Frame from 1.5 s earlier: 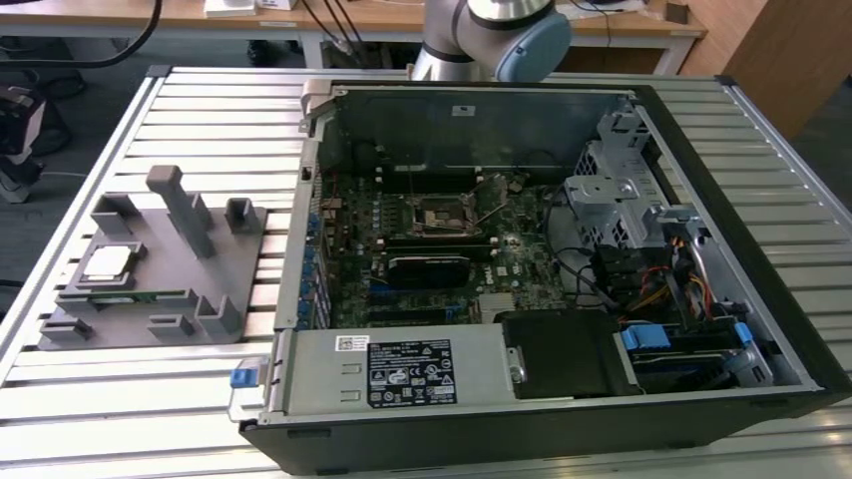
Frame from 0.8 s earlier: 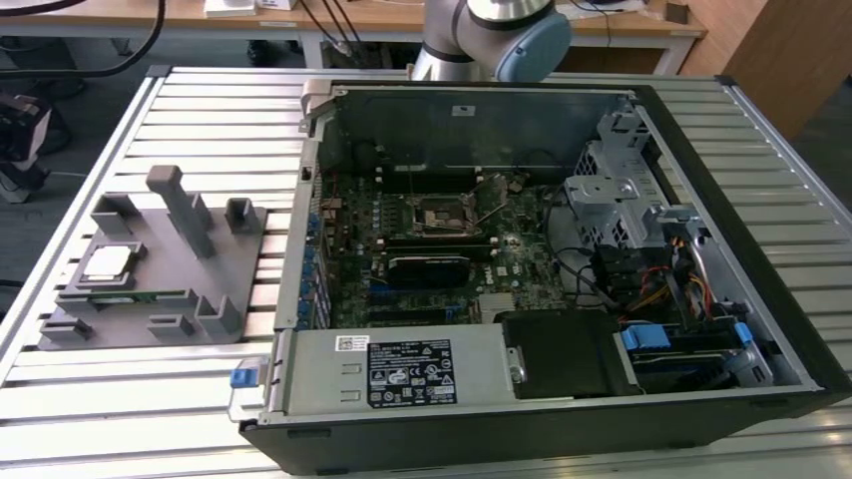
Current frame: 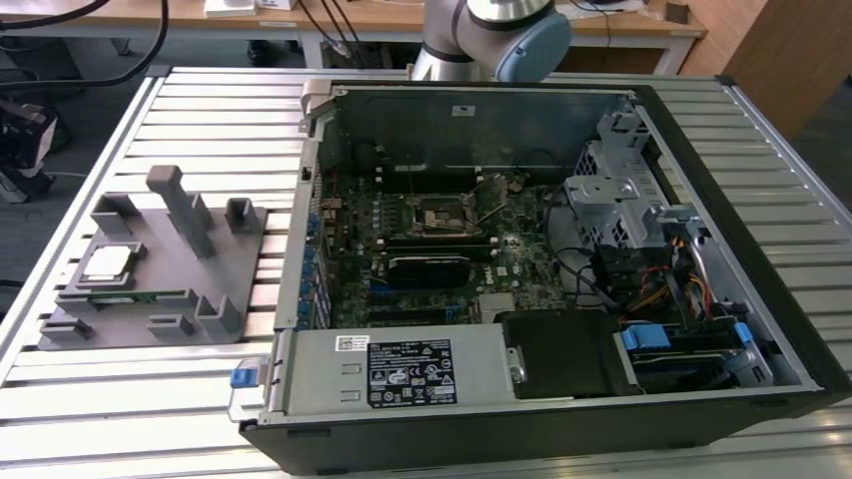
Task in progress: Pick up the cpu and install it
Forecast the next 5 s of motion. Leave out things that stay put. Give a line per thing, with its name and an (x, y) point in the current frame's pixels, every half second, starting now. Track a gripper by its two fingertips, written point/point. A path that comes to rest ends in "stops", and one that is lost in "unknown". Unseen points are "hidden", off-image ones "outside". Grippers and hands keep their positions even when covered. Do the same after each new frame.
gripper: (52, 201)/(51, 201) (55, 204)/(54, 204) (58, 208)/(58, 208) (61, 212)/(61, 212) (65, 215)/(64, 215) (68, 219)/(67, 219) (75, 224)/(68, 224) (88, 229)/(61, 228) (98, 232)/(54, 231) (104, 233)/(49, 233) (106, 235)/(51, 236)

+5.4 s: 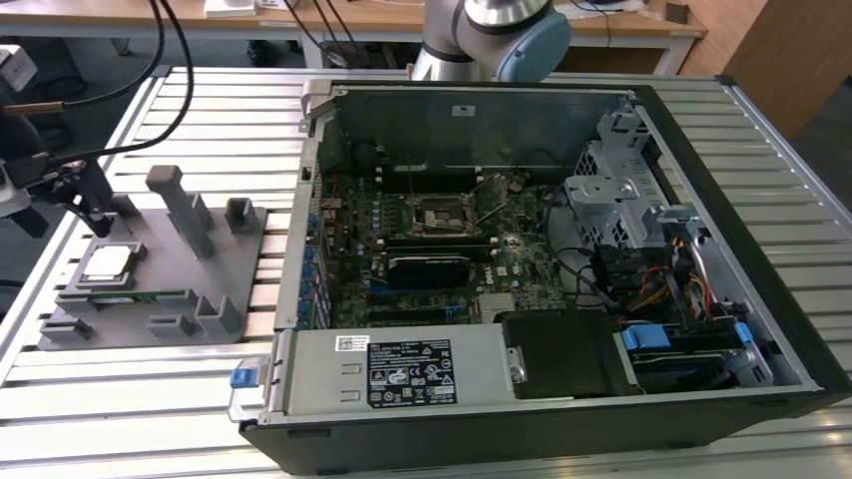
gripper: (110, 239)/(55, 240) (113, 243)/(59, 244) (115, 245)/(61, 246) (116, 246)/(62, 247) (117, 248)/(64, 249) (120, 251)/(68, 251) (124, 255)/(72, 255) (126, 260)/(75, 260) (129, 263)/(79, 264) (133, 266)/(82, 266) (135, 267)/(86, 266)

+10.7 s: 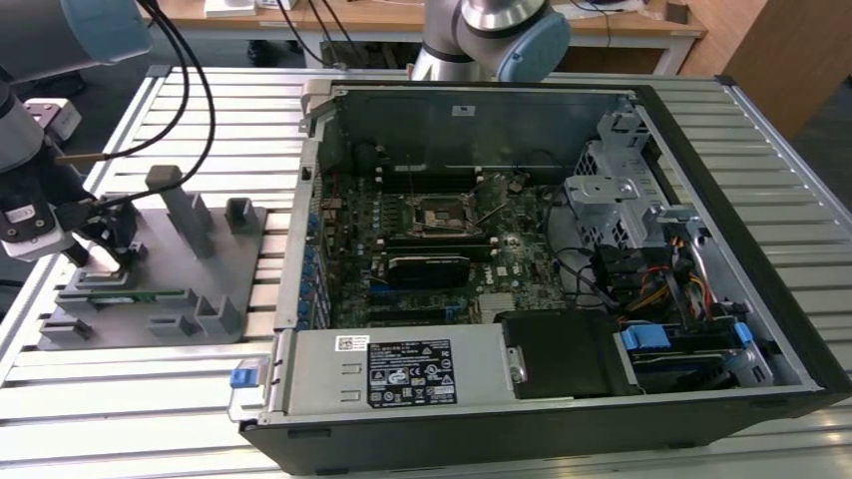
silver square CPU: (102, 258) (102, 257) (101, 256) (100, 255) (98, 253) (97, 251) (96, 250) (94, 249) stops

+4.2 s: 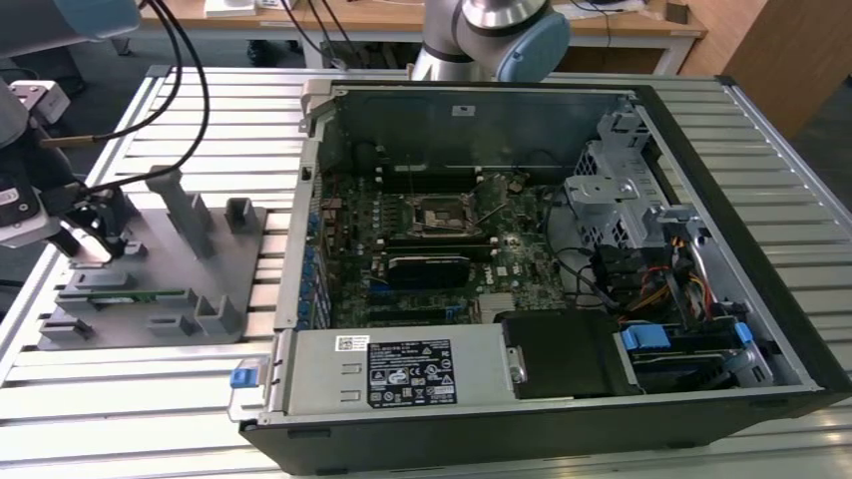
silver square CPU: (93, 247) (92, 246) (90, 244) (88, 242) (87, 240) (85, 238) (80, 233) (75, 229) (70, 224) (65, 219) (58, 212)
gripper: (123, 259)/(85, 259) (122, 257)/(84, 258) (120, 256)/(82, 256) (119, 254)/(80, 254) (118, 252)/(79, 253) (116, 251)/(77, 251) (114, 248)/(75, 249) (111, 244)/(71, 245) (106, 238)/(65, 238) (99, 230)/(58, 230) (92, 221)/(50, 222)

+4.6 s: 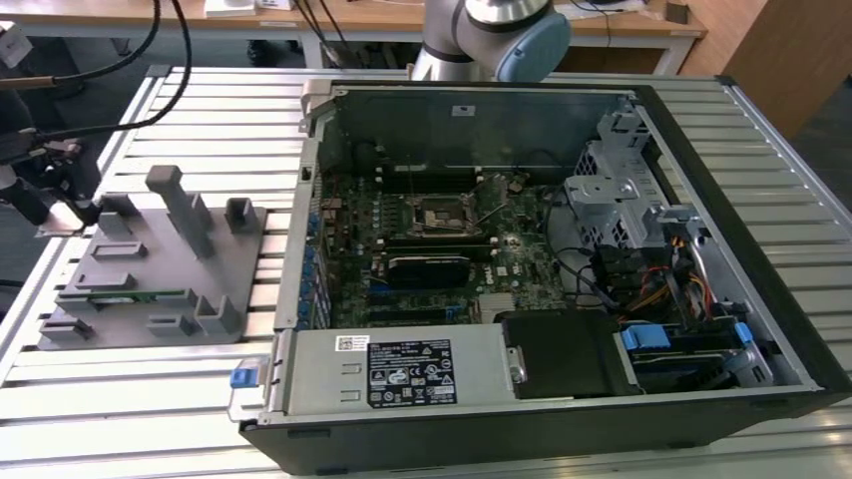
silver square CPU: (64, 218) (57, 210) (50, 202) (43, 193) (34, 185) (24, 176) (15, 166) (9, 155) (5, 144) (0, 133) hidden
gripper: (98, 228)/(56, 228) (91, 220)/(49, 220) (86, 212)/(42, 212) (79, 204)/(35, 204) (73, 196)/(28, 196) (66, 187)/(20, 187) (59, 178)/(12, 178) (52, 169)/(4, 169) (45, 160)/outside (35, 148)/outside (26, 136)/outside

